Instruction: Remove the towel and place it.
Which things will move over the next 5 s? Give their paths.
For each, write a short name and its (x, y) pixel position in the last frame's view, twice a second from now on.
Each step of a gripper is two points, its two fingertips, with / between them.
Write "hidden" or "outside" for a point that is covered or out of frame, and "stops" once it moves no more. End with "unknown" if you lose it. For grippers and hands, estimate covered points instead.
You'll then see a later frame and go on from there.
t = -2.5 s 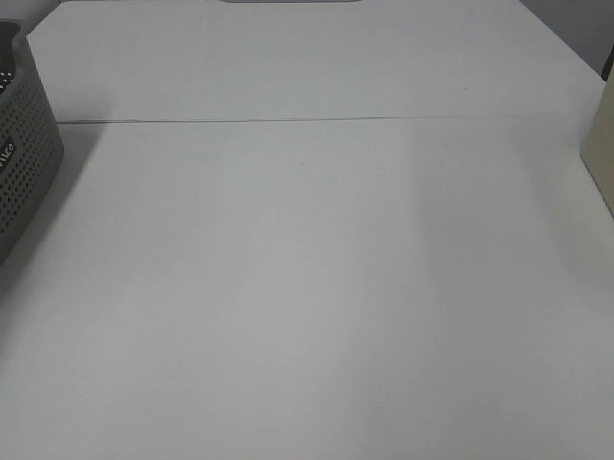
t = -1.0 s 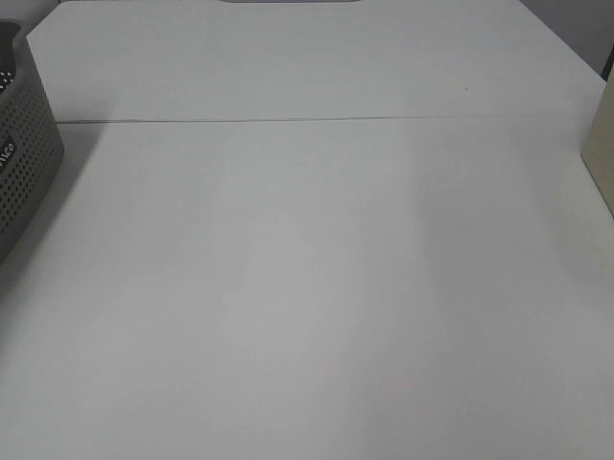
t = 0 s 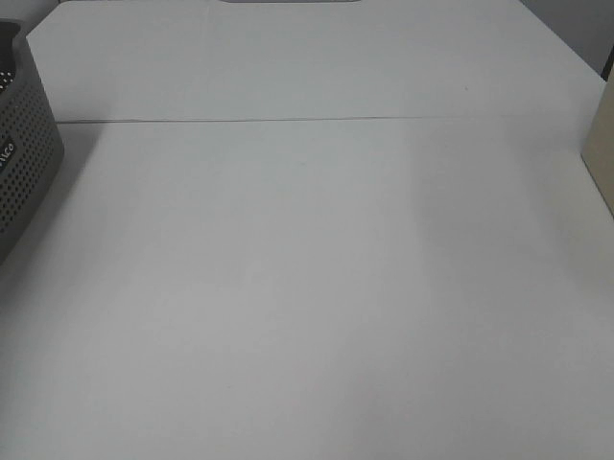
dark grey towel: hidden hidden (63, 71) (145, 90) (176, 104) (181, 117) (179, 126) (187, 124) (201, 119) (218, 98) (234, 78)
right gripper: outside outside outside (446, 75)/(426, 126) (402, 80)/(384, 130) (336, 88)/(321, 138) (332, 67)/(311, 116) (324, 89)/(303, 136) (324, 96)/(301, 148) outside outside

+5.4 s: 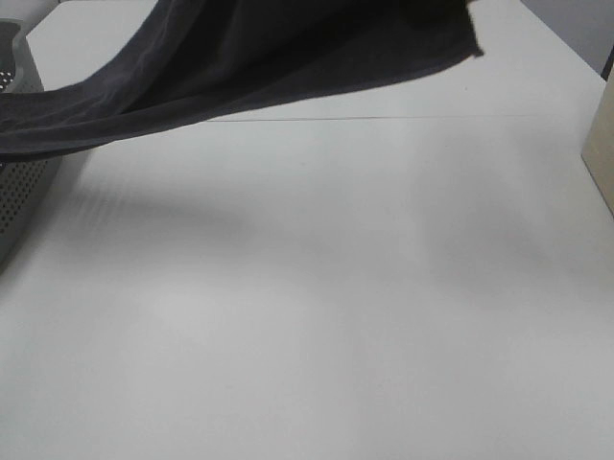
dark grey towel: (248, 61) (361, 98) (412, 114) (365, 93) (307, 74) (301, 84) (296, 70) (286, 72) (307, 82) (294, 80) (266, 81)

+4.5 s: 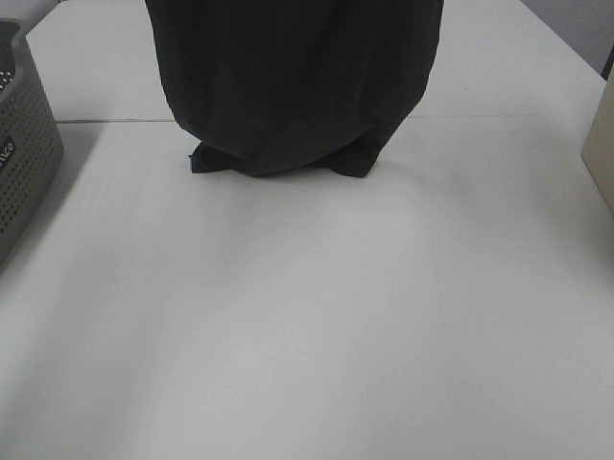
dark grey towel: (293, 80) (267, 85) (278, 136) (285, 231) (292, 326) (292, 328) stops
right gripper: outside outside outside outside (523, 443)/(535, 450) outside outside outside outside (415, 415)/(483, 419) (448, 224)/(511, 244)

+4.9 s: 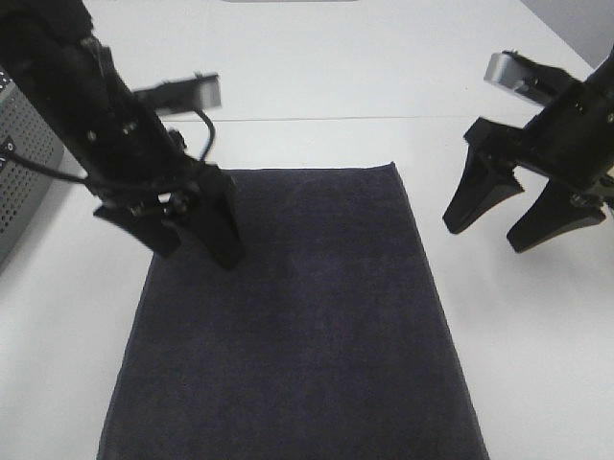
dark grey towel: (292, 332) (292, 332) (292, 332) (292, 332) (292, 332) (292, 331) (293, 329) (293, 324) (293, 318) (293, 306) (291, 286)
left gripper: (171, 253)/(234, 264) (165, 231)/(223, 234) (160, 209)/(212, 203) (155, 188)/(202, 174) (169, 191)/(216, 175) (197, 194)/(244, 182) (214, 192)/(257, 183) (219, 175)/(248, 167) (224, 157)/(238, 152) (228, 131)/(233, 127) (229, 96)/(236, 91)
right gripper: (451, 228)/(515, 247) (429, 199)/(485, 220) (406, 170)/(456, 193) (385, 144)/(428, 169) (382, 161)/(424, 185) (367, 168)/(410, 190) (347, 169)/(388, 189) (359, 159)/(386, 174) (370, 149)/(383, 159) (377, 127)/(381, 133) (375, 90)/(380, 97)

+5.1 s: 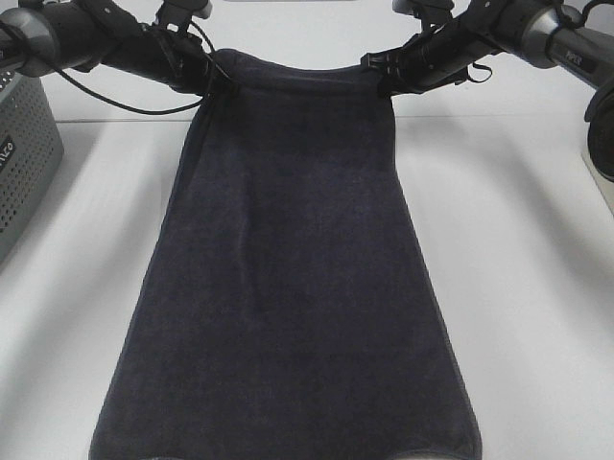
dark grey towel: (290, 284) (290, 292) (290, 292) (290, 295) (289, 303) stops
left gripper: (229, 94)/(236, 89) (235, 119)/(241, 114) (234, 126)/(241, 121) (232, 129)/(239, 123) (229, 125)/(234, 116) (230, 107)/(235, 98) outside outside outside outside outside
right gripper: (375, 88)/(381, 95) (373, 106)/(379, 113) (372, 106)/(378, 113) (369, 104)/(375, 114) (361, 85)/(365, 104) (363, 65)/(363, 87) outside outside outside outside outside

